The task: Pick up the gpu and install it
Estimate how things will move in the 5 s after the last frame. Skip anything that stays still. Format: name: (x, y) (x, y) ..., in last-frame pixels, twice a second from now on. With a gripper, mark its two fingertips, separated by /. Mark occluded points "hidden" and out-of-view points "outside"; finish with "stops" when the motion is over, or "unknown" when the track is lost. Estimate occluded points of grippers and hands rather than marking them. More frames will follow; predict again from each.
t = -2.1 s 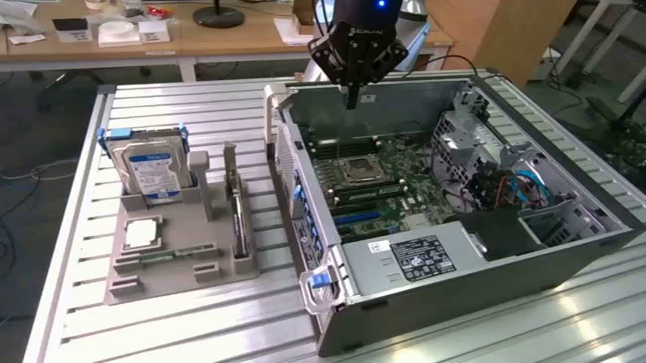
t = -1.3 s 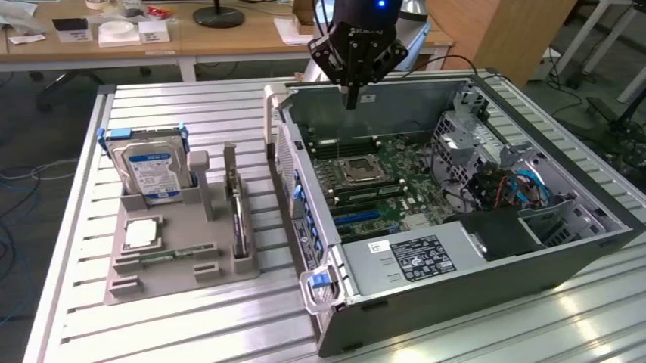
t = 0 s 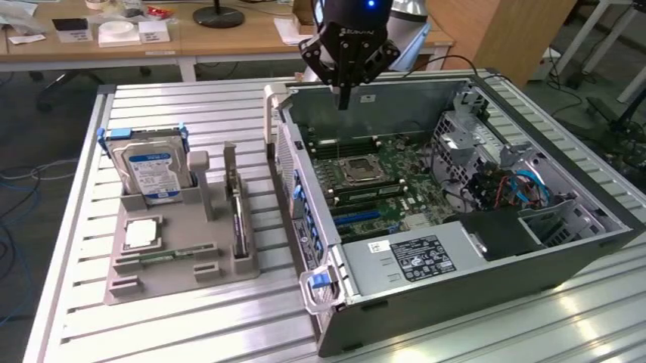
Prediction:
gripper: (340, 106)/(340, 106) (335, 107)/(334, 107) (329, 108)/(329, 108) (323, 108)/(323, 108) (318, 109)/(317, 109) (312, 109)/(311, 109) (305, 110)/(305, 110) (299, 111)/(299, 111) (293, 111)/(292, 111) (287, 112)/(287, 112) (281, 112)/(281, 112)

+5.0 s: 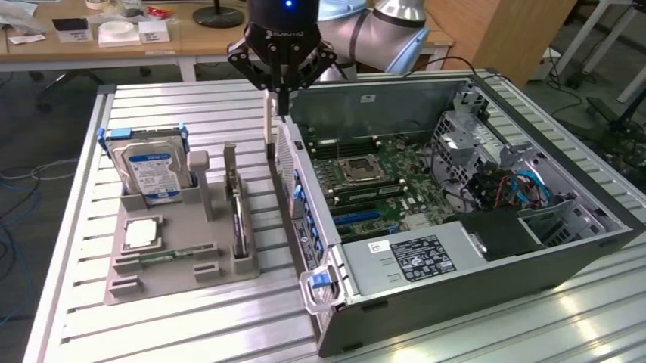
gripper: (281, 112)/(281, 112) (277, 113)/(276, 113) (276, 113)/(276, 113) (276, 113)/(275, 113) (274, 113)/(273, 113) (271, 113)/(271, 113) (268, 114)/(267, 114) (264, 114)/(264, 114) (260, 114)/(260, 115) (254, 115)/(253, 115) (247, 116)/(246, 116)

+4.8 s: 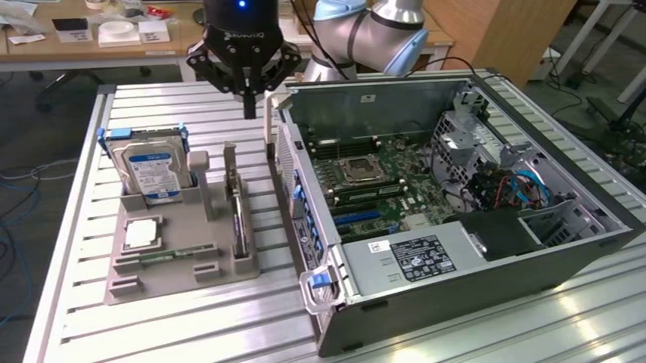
gripper: (249, 116)/(249, 116) (242, 117)/(242, 117) (237, 118)/(236, 118) (235, 119)/(234, 119) (235, 119)/(234, 119) (233, 122)/(233, 122) (233, 126)/(232, 126) (233, 131)/(233, 131) stops

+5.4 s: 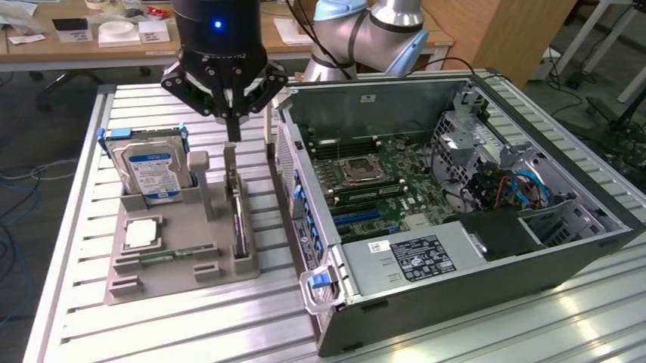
gripper: (234, 138)/(234, 138) (235, 142)/(234, 142) (235, 144)/(235, 144) (235, 144)/(234, 144) (229, 145)/(229, 145) (222, 146)/(221, 146) (220, 146)/(220, 146) (220, 146)/(219, 146) (220, 146)/(219, 146) (226, 146)/(214, 147) (232, 145)/(207, 147)

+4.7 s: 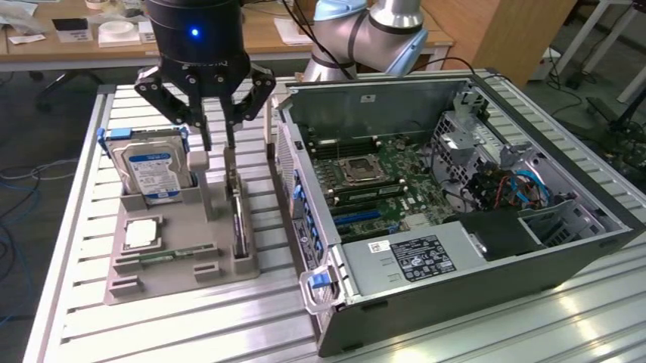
gripper: (229, 146)/(210, 147) (237, 144)/(202, 147) (243, 143)/(195, 146) (243, 143)/(195, 146) (243, 145)/(196, 148) (243, 147)/(196, 150) (243, 147)/(196, 150) (243, 150)/(197, 153) (244, 153)/(198, 156) stops

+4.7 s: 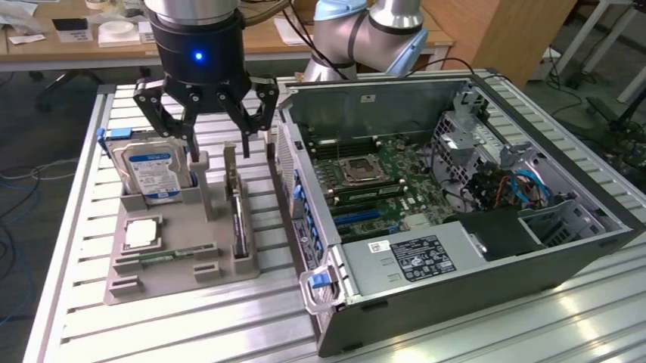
gripper: (244, 155)/(198, 158) (244, 155)/(198, 158) (244, 156)/(198, 159) (244, 160)/(199, 163) (244, 163)/(200, 166) (245, 164)/(200, 167) (245, 164)/(200, 167) (245, 166)/(201, 170) (245, 170)/(201, 173) (245, 174)/(202, 177) (246, 177)/(203, 181)

